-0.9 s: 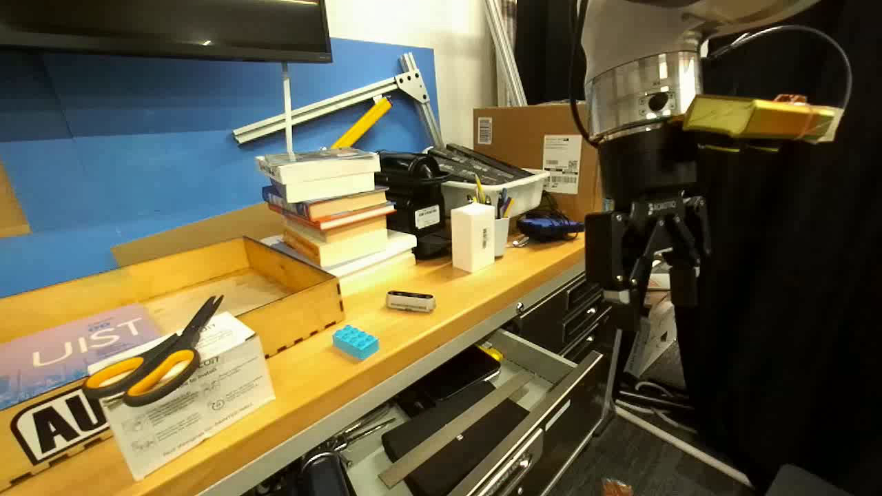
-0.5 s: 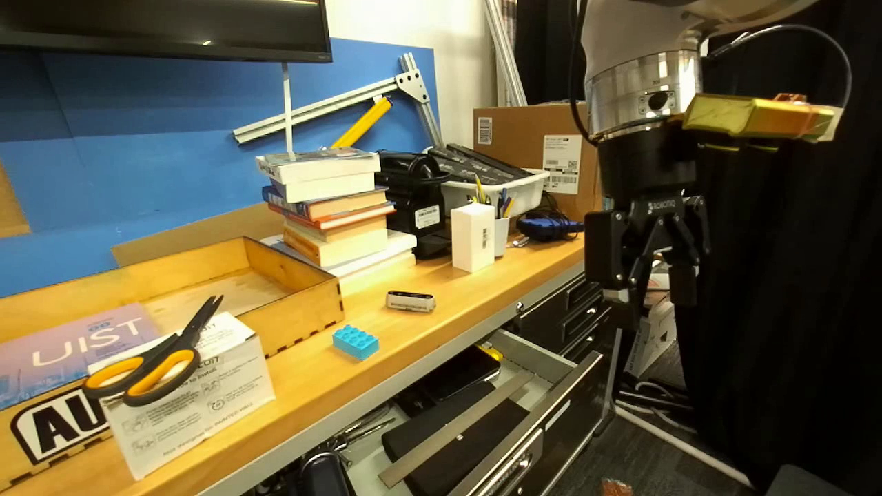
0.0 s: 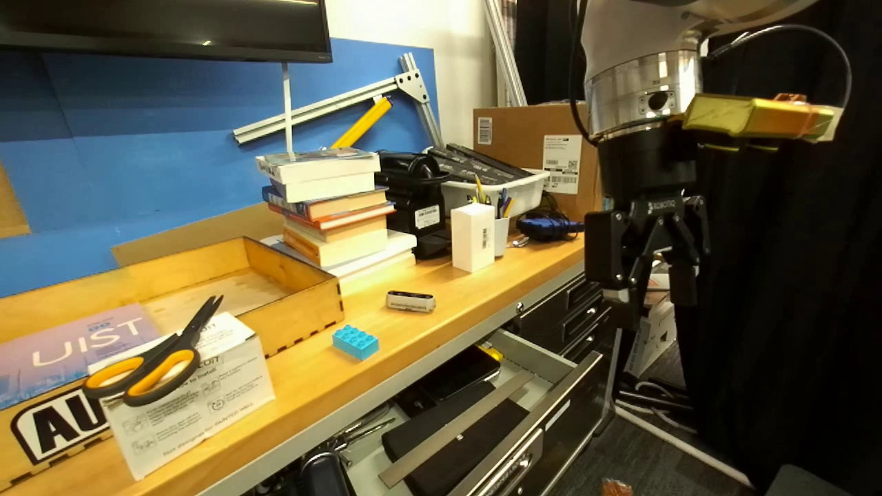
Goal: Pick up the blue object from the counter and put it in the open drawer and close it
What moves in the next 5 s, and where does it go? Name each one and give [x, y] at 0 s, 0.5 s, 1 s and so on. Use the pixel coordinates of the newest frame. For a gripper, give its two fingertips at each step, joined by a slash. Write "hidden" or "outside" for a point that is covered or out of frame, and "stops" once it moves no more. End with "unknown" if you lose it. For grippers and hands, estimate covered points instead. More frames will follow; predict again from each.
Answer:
blue toy brick: [356, 342] [356, 342] [356, 342] [356, 342] [354, 342] [360, 343] [396, 354] [431, 384] [443, 413] [444, 420] [434, 413]
gripper: [683, 302]/[631, 325] [599, 291]/[543, 311] [459, 320]/[400, 345] [394, 343]/[337, 370] [364, 340]/[317, 363] [359, 336]/[338, 345] [416, 343]/[396, 353] [452, 381]/[430, 390] [460, 393]/[421, 407] [525, 390]/[468, 422] [592, 425]/[542, 469]

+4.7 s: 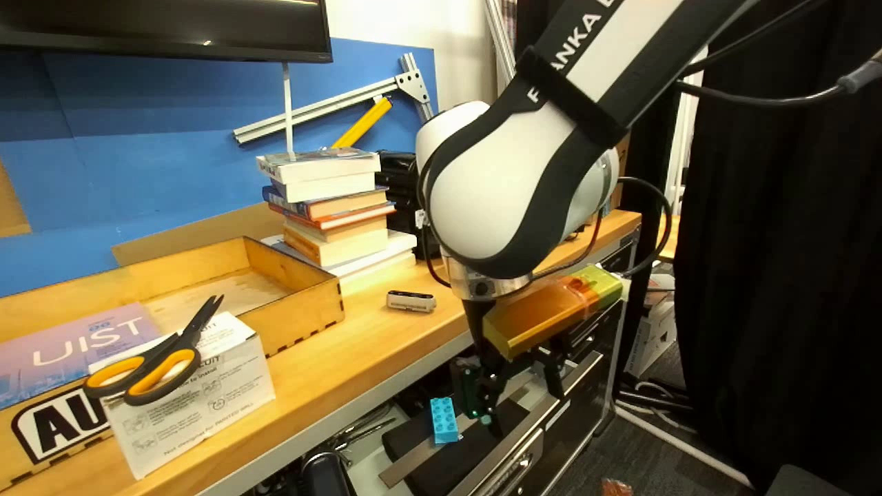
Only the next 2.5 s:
blue toy brick: [444, 420] [430, 410] [416, 400] [402, 390] hidden hidden
black metal drawer with grey interior: [449, 433] [430, 429] [410, 425] [390, 421] [369, 411] [369, 411]
gripper: [555, 396]/[500, 433] [596, 442]/[547, 488] [548, 459]/[505, 486] [473, 426]/[462, 430] [436, 411]/[432, 412] [431, 412]/[425, 414]

